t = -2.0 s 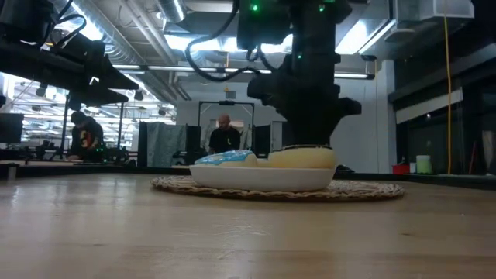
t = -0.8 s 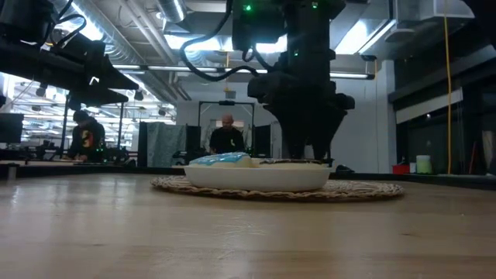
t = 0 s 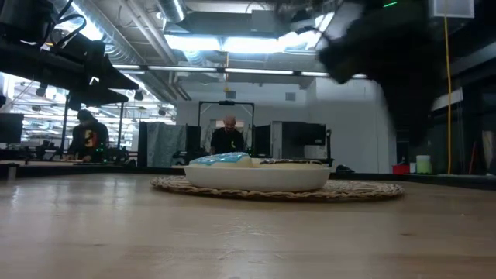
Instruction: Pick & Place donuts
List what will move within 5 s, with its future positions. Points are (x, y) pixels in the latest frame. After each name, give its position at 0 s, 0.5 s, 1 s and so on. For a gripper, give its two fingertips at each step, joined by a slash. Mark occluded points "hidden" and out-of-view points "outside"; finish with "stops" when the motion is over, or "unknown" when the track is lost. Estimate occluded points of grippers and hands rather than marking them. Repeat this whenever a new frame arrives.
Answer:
robot's right gripper: (407, 143)/(418, 147) outside outside outside outside outside outside outside outside outside outside

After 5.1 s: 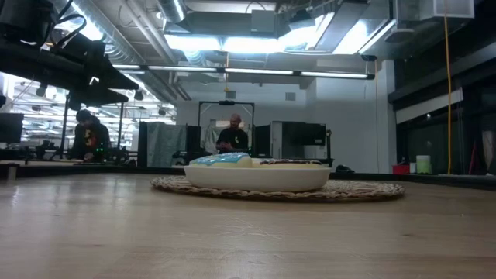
robot's right gripper: outside outside outside outside (380, 126)/(381, 126) (272, 122)/(273, 122) (240, 144)/(241, 144) (245, 165)/(246, 165) (244, 166)/(251, 164) (242, 135)/(256, 133) (239, 112)/(254, 115)

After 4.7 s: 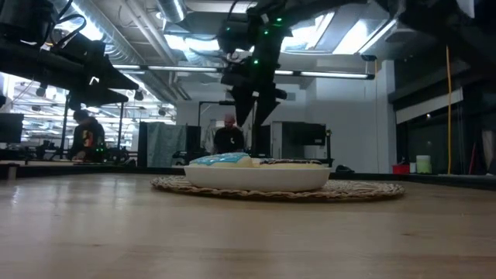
robot's right gripper: (241, 126)/(257, 127) (247, 101)/(260, 104) (304, 95)/(314, 101) (339, 96)/(348, 106) (352, 94)/(362, 109) (367, 127)/(379, 138) (370, 122)/(382, 134) (371, 104)/(381, 119) (375, 86)/(383, 103) stops

